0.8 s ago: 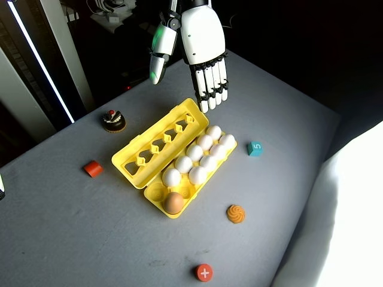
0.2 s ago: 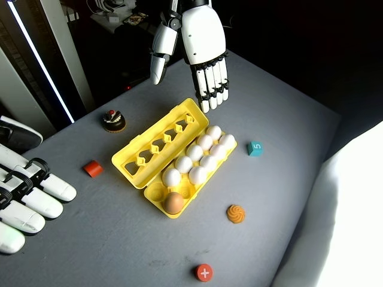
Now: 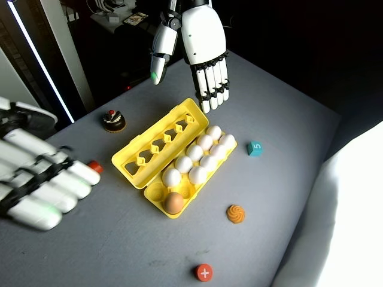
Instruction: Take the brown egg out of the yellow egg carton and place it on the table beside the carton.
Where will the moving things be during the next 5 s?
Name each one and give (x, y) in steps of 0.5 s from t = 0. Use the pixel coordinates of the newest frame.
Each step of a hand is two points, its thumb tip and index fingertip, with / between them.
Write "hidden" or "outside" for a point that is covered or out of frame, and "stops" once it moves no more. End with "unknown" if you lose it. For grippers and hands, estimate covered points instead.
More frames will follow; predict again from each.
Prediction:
left robot hand: (54, 121)/(96, 179) (80, 160)/(131, 204) (117, 185)/(167, 216) (148, 192)/(187, 211) (160, 194)/(191, 205) (165, 198)/(190, 204) (167, 201)/(188, 206) (169, 201)/(189, 206) (170, 205)/(193, 211) (139, 234)/(163, 240) (136, 249)/(159, 256)

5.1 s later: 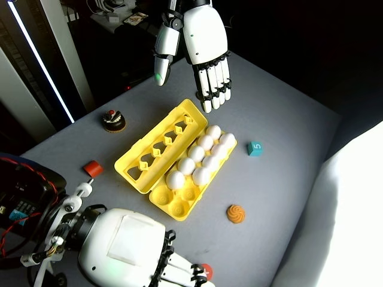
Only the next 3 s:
left robot hand: (136, 251)/(160, 258) (144, 245)/(167, 251) (147, 240)/(172, 246) (129, 233)/(159, 243) (85, 221)/(124, 237) (41, 208)/(89, 232) (15, 200)/(68, 228)

